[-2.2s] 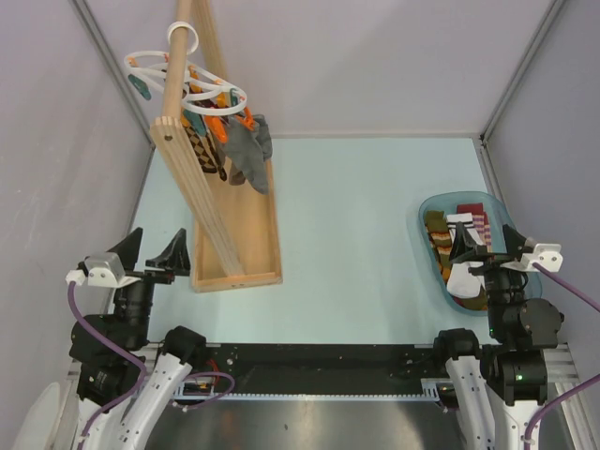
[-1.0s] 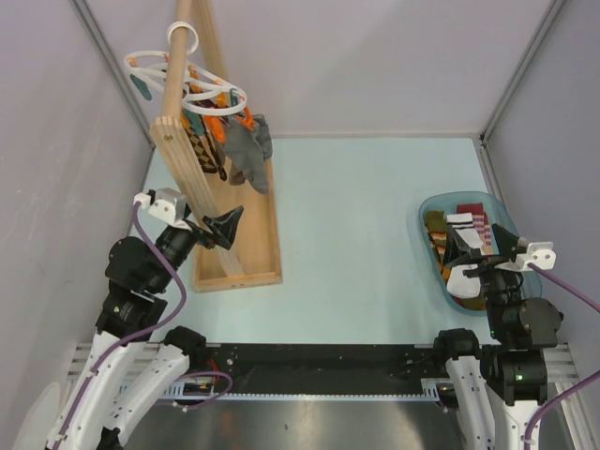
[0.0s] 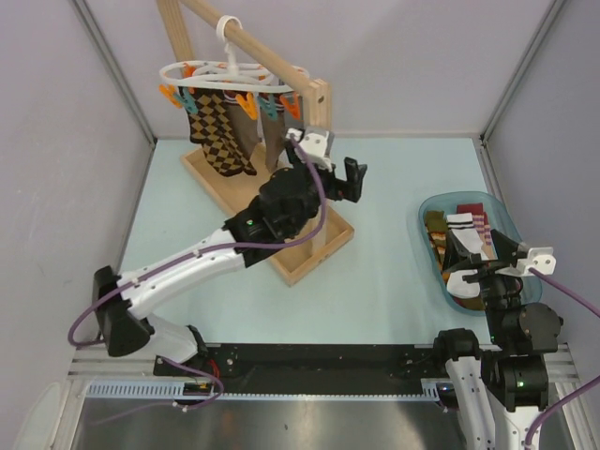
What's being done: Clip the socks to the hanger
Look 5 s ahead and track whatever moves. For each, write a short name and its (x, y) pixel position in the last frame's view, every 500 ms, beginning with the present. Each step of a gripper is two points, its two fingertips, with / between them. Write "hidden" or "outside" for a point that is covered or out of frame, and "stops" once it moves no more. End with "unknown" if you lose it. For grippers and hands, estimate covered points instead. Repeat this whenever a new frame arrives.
wooden rack with tray base: (258, 155) (272, 158) (279, 159) (279, 159) (279, 159) (279, 159) (279, 159) (286, 157) stops
white round clip hanger: (233, 75) (257, 87) (269, 93) (268, 93) (268, 93) (268, 93) (269, 93) (280, 88) (282, 88) stops
robot's left gripper: (327, 155)/(364, 166) (372, 158)/(413, 168) (362, 171)/(402, 182) (309, 183)/(346, 198) (227, 174)/(263, 182) (202, 177)/(236, 178) (187, 183)/(223, 183) (186, 181)/(224, 182) (194, 146)/(232, 145) (189, 130)/(225, 122) (195, 130)/(229, 123)
robot's right gripper: (449, 230)/(491, 228) (450, 232)/(493, 231) (451, 235)/(493, 233) (445, 237)/(488, 233) (432, 235)/(472, 227) (400, 232)/(430, 213) (347, 218)/(374, 196) (372, 184)/(403, 171) (375, 182)/(403, 168) (385, 185)/(415, 171) (391, 190)/(422, 176)

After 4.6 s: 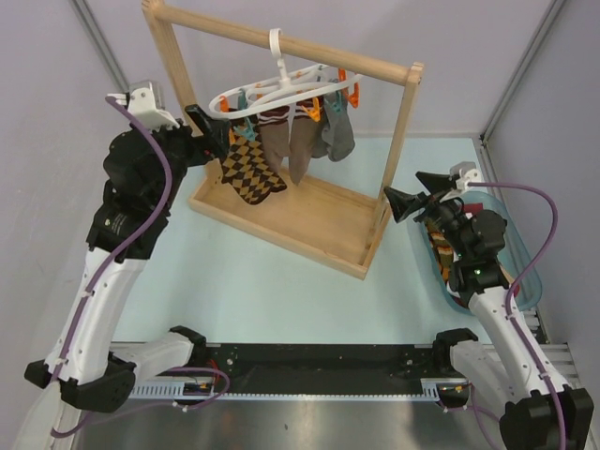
robot's left gripper: (192, 128)/(227, 120) (193, 131)/(226, 124) (201, 140)/(233, 133) (210, 136)/(237, 130) (210, 126)/(234, 120) (210, 130)/(235, 123) (210, 130)/(233, 124) (211, 128)/(233, 122) (209, 124)/(229, 118) (216, 121)/(227, 118) (216, 122)/(226, 120)
robot's right gripper: (387, 186)/(417, 172) (391, 191)/(422, 177) (391, 196)/(422, 182) (392, 198)/(422, 184) (393, 201)/(423, 187) (393, 201)/(424, 187) (394, 202)/(424, 188) (394, 202)/(424, 188) (394, 203)/(425, 189) (396, 206)/(427, 191) (406, 210)/(438, 206)

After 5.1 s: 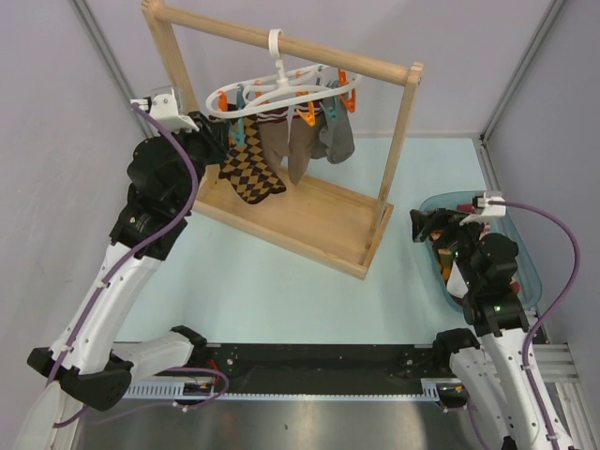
white sock with black stripes: (465, 256) (466, 256) (472, 256) (472, 256) (472, 256) (470, 252) (437, 208) (365, 224) (301, 216) (275, 203) (269, 188)
robot's left gripper: (216, 122)/(225, 121) (208, 123)/(216, 122) (211, 125)/(218, 125) (212, 127)/(219, 127) (213, 128)/(220, 127) (215, 128)/(221, 128) (216, 129)/(222, 128) (226, 129)/(230, 129) (231, 129)/(235, 129) stops
robot's right gripper: (413, 210)/(446, 210) (449, 222)/(483, 237) (460, 226)/(475, 235) (454, 218)/(465, 224) (460, 222)/(460, 223) (463, 217)/(463, 217) (433, 186)/(433, 186) (360, 210)/(360, 210) (291, 203)/(291, 203) (263, 180)/(263, 180) (260, 166)/(260, 166)

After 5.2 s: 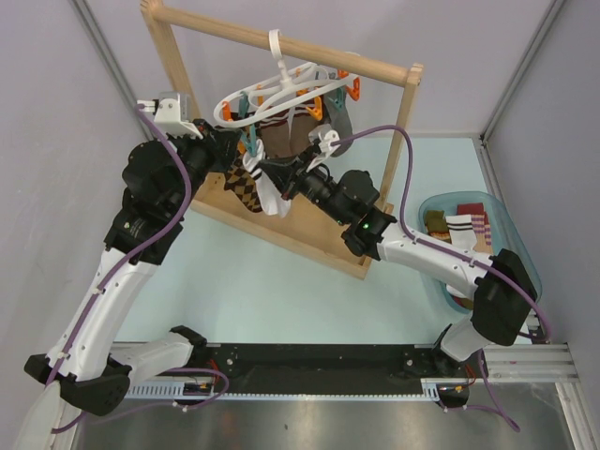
white sock with black stripes: (267, 183) (261, 182) (256, 180) (252, 178) (250, 180) (250, 182) hidden hidden hidden (250, 183) (252, 182)
robot's left gripper: (235, 131)/(238, 130) (235, 131)/(239, 131) (231, 132)/(244, 132) (215, 146)/(248, 147) (216, 143)/(253, 144) (236, 147)/(278, 142) (233, 139)/(272, 127) (239, 135)/(272, 125) (238, 131)/(266, 121) (240, 128)/(264, 120) (247, 129)/(261, 125)
robot's right gripper: (260, 162)/(260, 162) (255, 159)/(255, 159) (254, 156)/(254, 156) (247, 160)/(259, 149) (266, 165)/(292, 147) (321, 185)/(353, 166) (354, 188)/(387, 173) (366, 189)/(398, 175) stops

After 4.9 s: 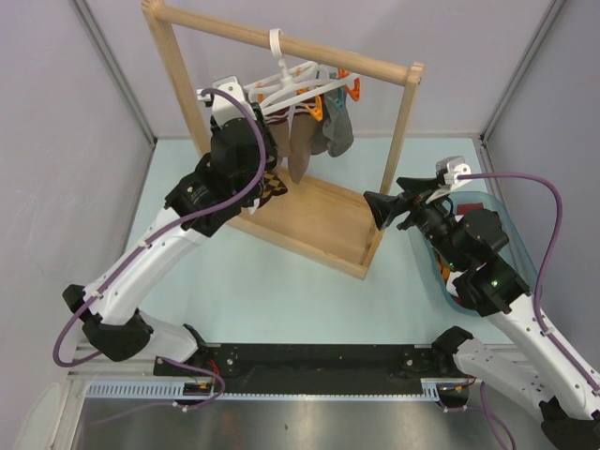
white sock with black stripes: (463, 258) (463, 258) (463, 258) (463, 258) (463, 258) (452, 252) (441, 245) (430, 239) (419, 233) (387, 234) (328, 235)
robot's left gripper: (245, 127)/(261, 122) (248, 127)/(259, 125) (247, 125)/(257, 124) (252, 128)/(261, 128) (258, 132)/(266, 132) (260, 133)/(268, 134) (263, 134)/(269, 135) (264, 134)/(270, 135) stops
robot's right gripper: (367, 191)/(398, 178) (365, 195)/(394, 180) (404, 198)/(439, 197) (449, 209)/(475, 222) (458, 221)/(469, 228) (460, 224)/(464, 226) (462, 227)/(462, 227) (465, 202)/(465, 202) (447, 197)/(447, 197) (399, 215)/(399, 215) (318, 225)/(318, 225)

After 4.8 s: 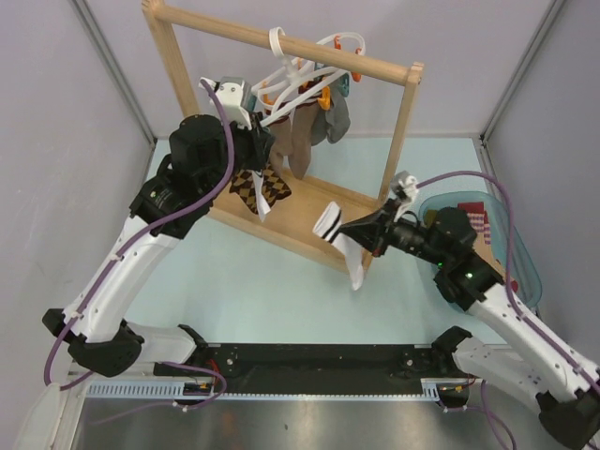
white sock with black stripes: (343, 243) (308, 225) (347, 233) (415, 248) (460, 253) (479, 249) (474, 257) (472, 262) hidden hidden hidden
robot's right gripper: (342, 226)/(342, 226) (308, 211)/(308, 211) (341, 211)/(341, 211) (427, 222)/(427, 222) (488, 217)/(488, 217) (504, 210)/(504, 210) (506, 222)/(506, 222) (473, 223)/(488, 230) (414, 190)/(441, 194) (315, 198)/(333, 179) (284, 188)/(302, 169)

